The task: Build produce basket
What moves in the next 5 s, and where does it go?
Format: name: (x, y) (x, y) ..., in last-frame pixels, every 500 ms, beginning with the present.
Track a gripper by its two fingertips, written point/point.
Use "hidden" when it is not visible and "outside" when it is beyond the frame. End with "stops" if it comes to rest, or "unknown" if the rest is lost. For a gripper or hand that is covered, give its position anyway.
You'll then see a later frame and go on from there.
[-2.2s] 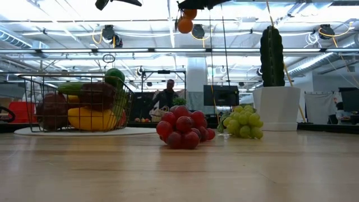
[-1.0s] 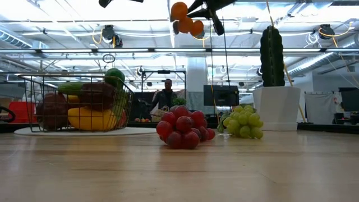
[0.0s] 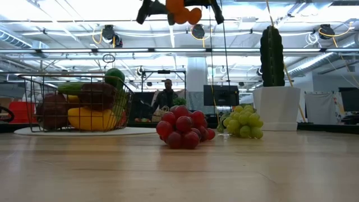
cluster of small oranges: (183, 11) (178, 13) (172, 15) (128, 41) (110, 70) hidden hidden hidden hidden hidden hidden
robot's left gripper: (178, 14)/outside (184, 8)/(186, 3) (178, 14)/(179, 13) (126, 35)/(126, 34) (121, 71)/(121, 71) (110, 84)/(116, 82) (116, 44)/(122, 38) (117, 14)/(119, 6) (122, 1)/outside (153, 1)/outside (164, 5)/outside
robot's right gripper: (181, 6)/(181, 6) (179, 1)/(179, 1) outside outside outside outside/(223, 1) outside/(214, 1) (214, 1)/(224, 18) (218, 6)/(223, 23) (219, 12)/(219, 25) (224, 46)/(220, 58)

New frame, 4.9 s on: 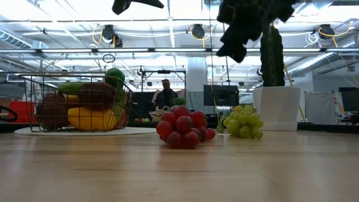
bunch of red grapes: (184, 127) (184, 127) (184, 127) (184, 127) (184, 127) (184, 126) (184, 112) (167, 63) (150, 14) hidden hidden
robot's left gripper: (164, 7)/outside (174, 20)/(182, 8) (192, 70)/(207, 57) (206, 105)/(216, 95) (201, 119)/(207, 113) (202, 127)/(204, 125) (199, 90)/(199, 90) (185, 29)/(185, 28) outside outside outside
robot's right gripper: (222, 38)/(219, 51) (232, 60)/(227, 72) (234, 38)/(229, 51) (231, 36)/(227, 48) (228, 39)/(225, 50) (227, 39)/(224, 50) (227, 39)/(224, 50) (226, 40)/(224, 51) (222, 23)/(220, 32) outside outside

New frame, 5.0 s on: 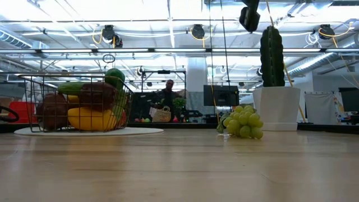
robot's right gripper: outside outside outside outside outside outside outside stops

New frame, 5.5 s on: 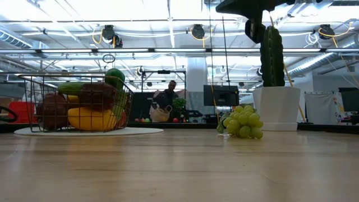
bunch of red grapes: hidden (95, 26) (81, 49) (61, 56) (42, 60) (44, 72) (60, 80) (58, 85) stops
robot's left gripper: outside outside (94, 30)/(94, 30) (55, 29)/(55, 29) (55, 38)/(55, 38) (47, 54)/(48, 54) (84, 61)/(85, 60) (92, 53)/(99, 46) (99, 18)/(103, 10) (98, 9)/(100, 1) (103, 11)/(105, 3)
robot's right gripper: (218, 11)/(218, 11) (218, 12)/(218, 12) (220, 16)/(220, 16) (221, 17)/(221, 17) (221, 17)/(221, 17) (221, 17)/(221, 17) (221, 18)/(221, 18) (221, 18)/(221, 18) (225, 44)/(225, 44) (224, 36)/(226, 40) (224, 73)/(225, 77)

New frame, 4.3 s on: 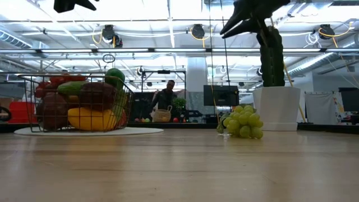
robot's left gripper: (96, 10)/(99, 2) (102, 11)/(104, 2) (105, 14)/(108, 7) (107, 18)/(111, 11) stops
robot's right gripper: (222, 35)/(223, 37) (220, 57)/(222, 61) (227, 89)/(227, 93) (228, 100)/(228, 105) (234, 108)/(235, 113) (234, 108)/(235, 113) (231, 106)/(233, 112) (229, 104)/(231, 110) (236, 108)/(238, 115) (233, 108)/(234, 115) (232, 106)/(233, 115)

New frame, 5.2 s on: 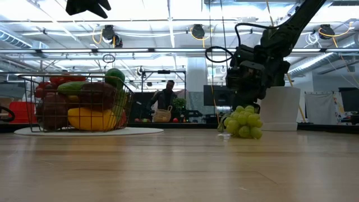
bunch of green grapes: (242, 122) (243, 122) (243, 122) (243, 122) (243, 122) (243, 122) (241, 122) (236, 118) (236, 120) stops
robot's right gripper: (233, 107)/(234, 115) (237, 110)/(238, 116) (239, 105)/(240, 112) (238, 106)/(240, 113) (239, 108)/(240, 112) (240, 109)/(240, 111) (236, 113)/(236, 113) (228, 96)/(228, 96) (230, 105)/(230, 105) (229, 106)/(231, 110) (229, 113)/(233, 118)

